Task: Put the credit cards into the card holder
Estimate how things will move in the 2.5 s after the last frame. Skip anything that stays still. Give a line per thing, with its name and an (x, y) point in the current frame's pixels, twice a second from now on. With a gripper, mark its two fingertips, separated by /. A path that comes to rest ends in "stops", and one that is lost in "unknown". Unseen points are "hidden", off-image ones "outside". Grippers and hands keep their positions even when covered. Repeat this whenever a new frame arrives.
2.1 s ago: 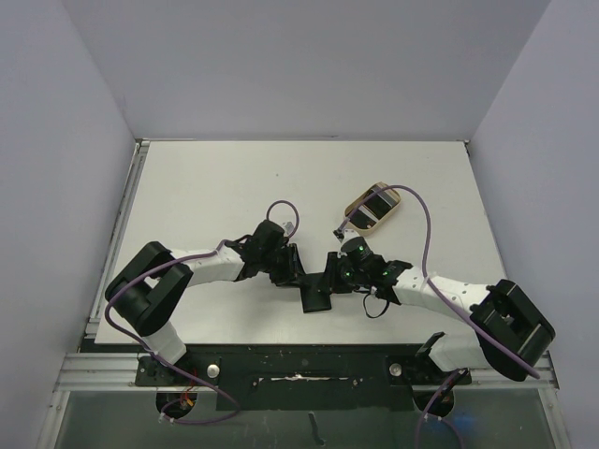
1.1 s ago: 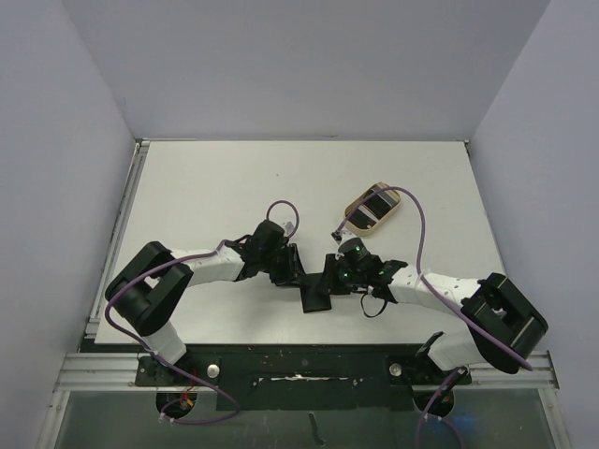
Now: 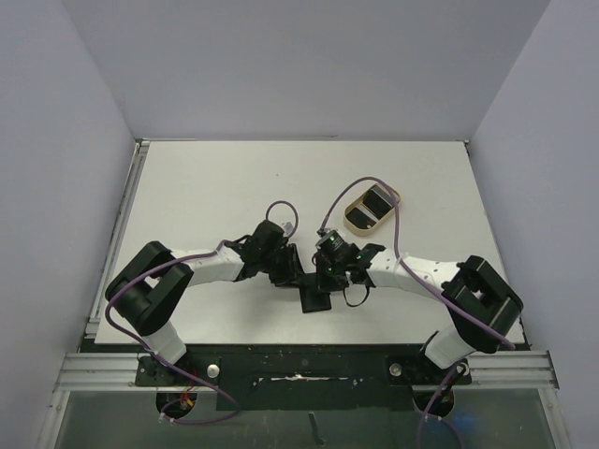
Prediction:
robot's left gripper: (304, 285)/(309, 284) (304, 285)/(309, 284) (289, 282)/(297, 279) (269, 254)/(288, 249) (248, 228)/(270, 225) (243, 226)/(264, 225)
robot's right gripper: (317, 292)/(318, 292) (317, 294)/(318, 294) (314, 292)/(316, 291) (321, 268)/(339, 267) (344, 242)/(378, 246) (363, 242)/(395, 248)

